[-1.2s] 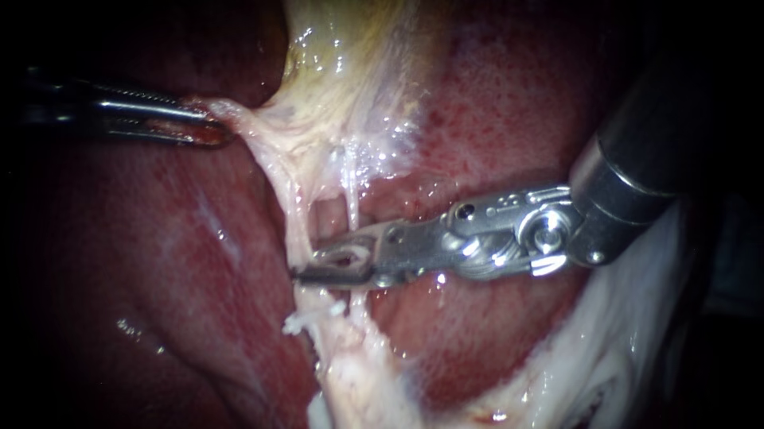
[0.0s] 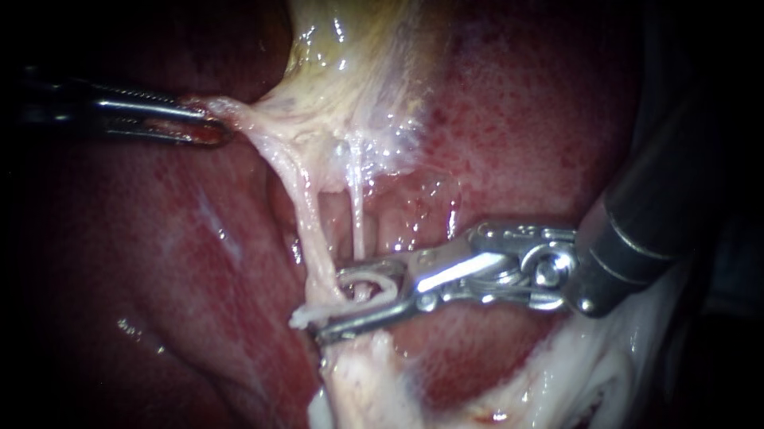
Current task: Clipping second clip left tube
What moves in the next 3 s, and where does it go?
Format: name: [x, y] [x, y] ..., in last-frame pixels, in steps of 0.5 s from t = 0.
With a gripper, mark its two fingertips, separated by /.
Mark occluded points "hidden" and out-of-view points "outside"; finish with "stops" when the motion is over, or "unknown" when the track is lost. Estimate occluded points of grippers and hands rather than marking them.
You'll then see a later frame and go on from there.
white surgical clip: [358, 294] [332, 299] [306, 303] [292, 307] [286, 312] stops
right gripper: [315, 286]/[319, 338] [290, 287]/[289, 340] [265, 288]/[260, 341] [250, 297]/[245, 347] [242, 304]/[239, 348] [237, 314]/[238, 329] [241, 313]/[242, 328]

